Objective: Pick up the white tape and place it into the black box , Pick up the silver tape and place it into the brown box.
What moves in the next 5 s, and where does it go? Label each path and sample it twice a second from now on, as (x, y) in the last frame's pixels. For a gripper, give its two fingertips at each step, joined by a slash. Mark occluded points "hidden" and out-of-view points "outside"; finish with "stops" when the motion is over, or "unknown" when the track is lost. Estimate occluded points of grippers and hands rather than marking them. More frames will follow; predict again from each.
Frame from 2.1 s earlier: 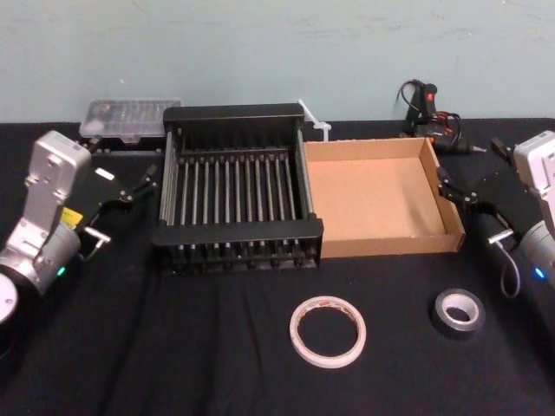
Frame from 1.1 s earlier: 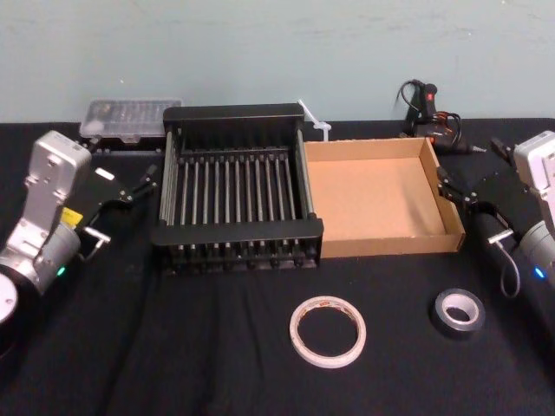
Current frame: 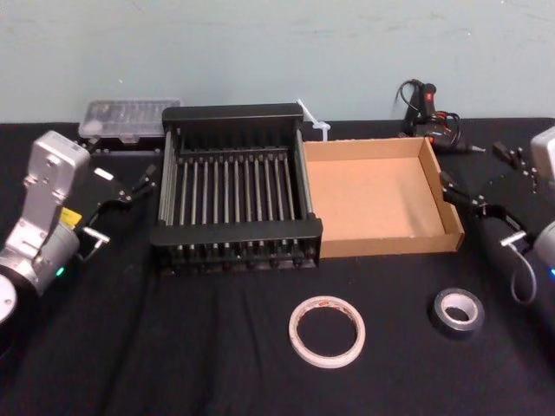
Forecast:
silver tape roll: (457, 313) (457, 313) (457, 313) (457, 313) (457, 313) (457, 313) (457, 313) (456, 312) (458, 310) (463, 306) (465, 288)
robot's right gripper: (447, 175)/(497, 150) (487, 202)/(538, 178) (494, 260)/(541, 234) (474, 292)/(517, 264) (462, 300)/(503, 273) (458, 303)/(499, 277) (458, 303)/(499, 278) (461, 300)/(494, 280) (472, 294)/(485, 286) (477, 292)/(483, 288) (479, 272)/(486, 269)

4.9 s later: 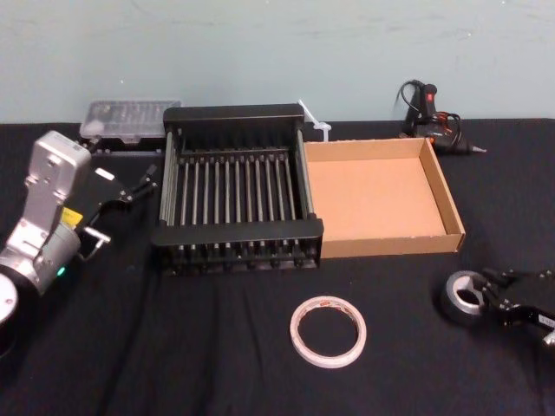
silver tape roll: (466, 297) (464, 253) (438, 210) (431, 211) (425, 212) (420, 212) stops
robot's right gripper: (478, 279)/(485, 275) (473, 235)/(480, 232) (452, 194)/(459, 191) (433, 180)/(439, 177) (434, 181)/(441, 178) (423, 184)/(448, 173) (414, 188)/(458, 170) (404, 206)/(446, 184) (375, 252)/(413, 222) (355, 289)/(390, 254) (345, 310)/(378, 274)

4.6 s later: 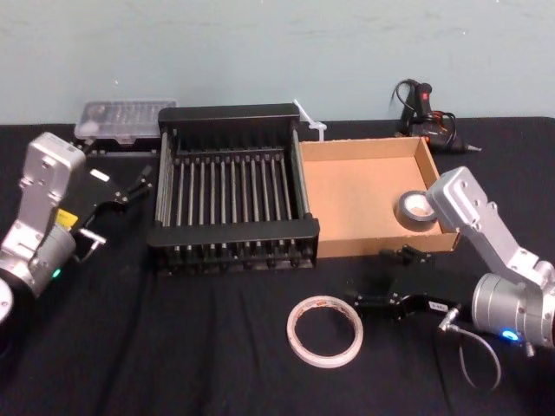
white tape roll: (327, 332) (327, 332) (327, 332) (327, 332) (327, 332) (327, 332) (328, 331) (333, 332) (340, 336) (340, 336) (343, 316)
robot's right gripper: (353, 293)/(387, 259) (344, 313)/(376, 276) (340, 321)/(372, 284) (337, 323)/(369, 286) (337, 325)/(369, 288) (336, 326)/(368, 289) (337, 325)/(367, 290) (344, 317)/(360, 297) (352, 310)/(357, 305) (353, 310)/(357, 305) (358, 289)/(362, 285)

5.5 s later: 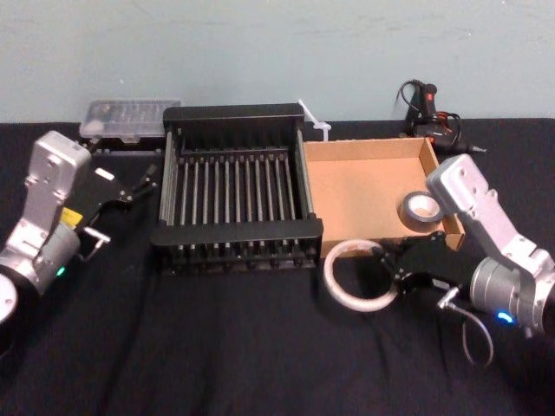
white tape roll: (362, 276) (373, 225) (350, 196) (313, 178) (284, 171) (270, 169) (268, 174) (261, 202) stops
robot's right gripper: (383, 247)/(387, 243) (401, 201)/(406, 197) (376, 175)/(381, 172) (337, 154)/(342, 151) (308, 150)/(312, 146) (295, 147)/(299, 144) (295, 147)/(300, 143) (285, 153)/(307, 138) (277, 159)/(315, 132) (305, 146)/(347, 121) (376, 131)/(425, 106)

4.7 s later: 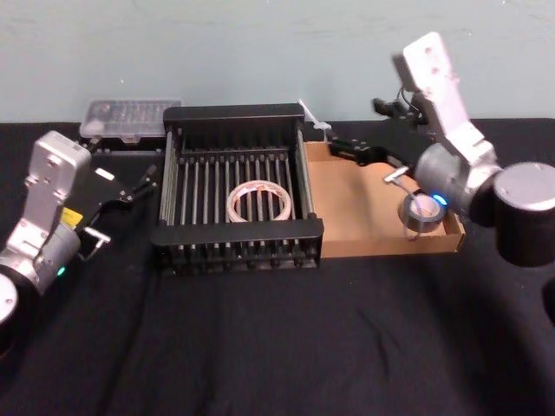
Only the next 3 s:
robot's right gripper: (334, 132)/(379, 107) (396, 149)/(447, 125) (424, 188)/(477, 168) stops

